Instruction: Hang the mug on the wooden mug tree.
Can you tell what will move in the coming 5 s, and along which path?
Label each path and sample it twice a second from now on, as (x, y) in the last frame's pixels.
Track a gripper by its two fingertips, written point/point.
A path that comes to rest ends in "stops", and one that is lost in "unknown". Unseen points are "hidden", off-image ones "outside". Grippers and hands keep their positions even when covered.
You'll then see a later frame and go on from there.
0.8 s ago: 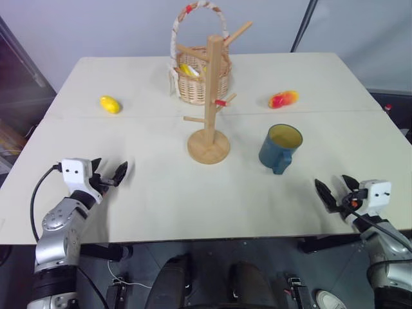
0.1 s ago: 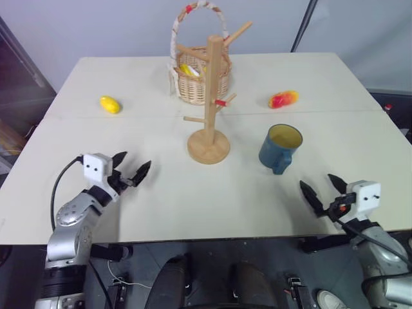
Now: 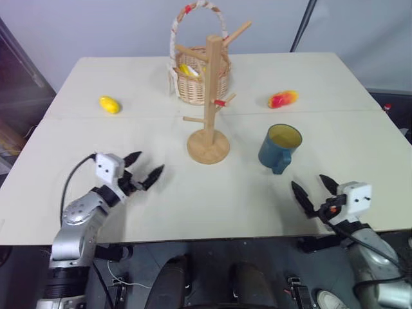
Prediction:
blue mug with yellow interior: (281, 148) (281, 148) (281, 148) (283, 148) (285, 147) (276, 155) (259, 161) (240, 148) (221, 135) (222, 135) (221, 127)
left gripper: (142, 151)/(164, 164) (177, 154)/(196, 175) (198, 156)/(215, 181) (198, 156)/(215, 181) (198, 156)/(216, 181) (196, 154)/(214, 179) (190, 151)/(209, 174) (178, 145)/(198, 167) (167, 140)/(188, 161) (164, 135)/(185, 155) (166, 132)/(187, 153)
right gripper: (292, 181)/(319, 174) (278, 176)/(306, 171) (270, 172)/(300, 168) (279, 168)/(311, 165) (288, 165)/(321, 163) (288, 159)/(304, 158) (277, 152)/(281, 149) (256, 133)/(259, 129) (235, 113)/(238, 110) (236, 112)/(239, 108) (236, 105)/(239, 101)

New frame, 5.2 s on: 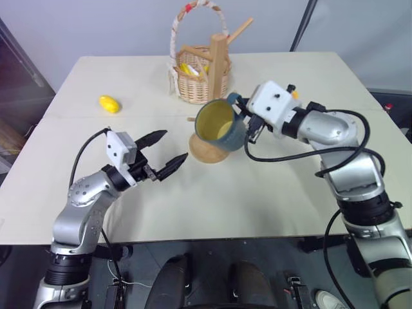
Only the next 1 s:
left gripper: (167, 131)/(188, 153) (174, 124)/(195, 149) (168, 124)/(189, 145)
right gripper: (236, 102)/(239, 98) (227, 103)/(231, 97) (248, 108)/(268, 79)

